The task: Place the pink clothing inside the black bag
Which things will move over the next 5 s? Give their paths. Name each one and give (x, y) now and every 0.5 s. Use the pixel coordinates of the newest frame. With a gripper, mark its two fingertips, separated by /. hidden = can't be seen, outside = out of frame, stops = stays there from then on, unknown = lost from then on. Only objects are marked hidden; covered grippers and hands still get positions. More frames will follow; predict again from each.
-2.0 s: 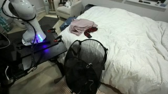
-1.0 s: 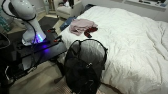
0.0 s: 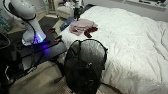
pink clothing: (82, 26) (82, 26) (82, 26) (82, 26) (82, 27) (82, 26) (82, 25) (82, 21) (82, 17) (81, 15) (78, 17)
gripper: (78, 21)/(75, 19) (77, 24)/(75, 22) (76, 26)/(74, 23) (75, 28)/(73, 26) (75, 30)/(74, 28) (75, 28)/(75, 28) (75, 21)/(75, 21) (76, 10)/(76, 10) outside outside outside

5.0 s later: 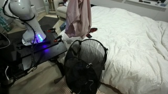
pink clothing: (78, 17) (81, 19) (83, 23) (84, 27) (86, 32) (89, 37) (91, 42) (89, 56) stops
gripper: outside outside outside (86, 3)/(86, 3) (99, 18)/(100, 18) (108, 27)/(109, 27) (106, 28)/(107, 28) (100, 24)/(107, 23) (93, 14)/(101, 12) (88, 17)/(95, 17) (84, 24)/(90, 24)

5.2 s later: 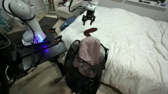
pink clothing: (89, 56) (89, 56) (89, 56) (89, 56) (89, 56) (88, 56) (88, 57) (88, 56) (88, 55) (88, 53) (87, 50)
gripper: (84, 25)/(90, 25) (82, 30)/(89, 30) (79, 33)/(87, 33) (80, 36)/(88, 36) (83, 35)/(90, 35) (82, 39)/(90, 38) (84, 40)/(89, 39) (88, 39)/(88, 39) (89, 37)/(90, 37) (91, 32)/(91, 32) (90, 27)/(91, 26)

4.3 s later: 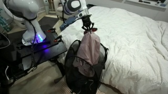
pink clothing: (88, 54) (87, 51) (86, 48) (84, 46) (85, 46) (86, 47) (87, 52) (87, 58) (86, 64) (85, 71) (84, 74)
gripper: (90, 34)/(91, 34) (91, 28)/(92, 28) (87, 24)/(87, 23) (84, 21)/(85, 21) (84, 21)/(85, 21) (91, 23)/(91, 22) (96, 31)/(97, 31) (94, 43)/(95, 43) (95, 44)/(101, 44) (101, 36)/(113, 32) (102, 28)/(114, 24)

